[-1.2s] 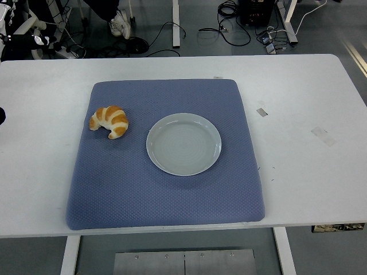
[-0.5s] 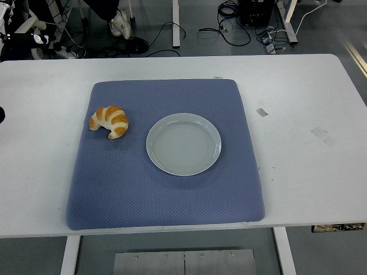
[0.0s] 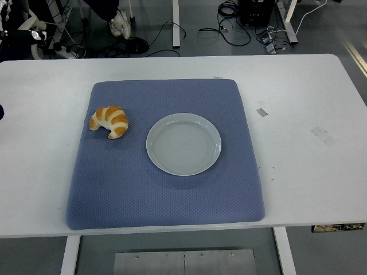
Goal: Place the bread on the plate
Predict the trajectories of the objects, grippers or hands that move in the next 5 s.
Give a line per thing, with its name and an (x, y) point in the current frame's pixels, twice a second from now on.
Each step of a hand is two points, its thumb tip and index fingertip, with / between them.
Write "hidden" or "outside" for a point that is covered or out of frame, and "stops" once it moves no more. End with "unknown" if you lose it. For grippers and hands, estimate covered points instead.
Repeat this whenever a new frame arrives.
white five-fingered robot hand: (46, 37)/(10, 1) (47, 35)/(11, 0) (48, 34)/(14, 0) (56, 38)/(25, 0) (76, 50)/(56, 2) (96, 73)/(91, 19) (104, 99)/(111, 49) (103, 115)/(120, 71) (100, 123)/(119, 84) (97, 126)/(115, 93) (108, 129)/(125, 100)

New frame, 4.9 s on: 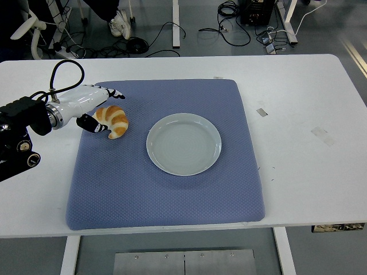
croissant: (110, 121) (110, 122) (109, 125) (110, 115) (131, 106) (161, 114) (182, 130) (179, 135) (174, 140) stops
white five-fingered robot hand: (107, 128)/(125, 98) (111, 132)/(124, 107) (110, 134)/(124, 115) (111, 124)/(124, 107) (132, 115)/(146, 98) (161, 122)/(177, 107) (181, 136)/(199, 122) (178, 141)/(197, 125) (173, 147)/(196, 115) (166, 126)/(187, 80) (139, 81)/(138, 27)

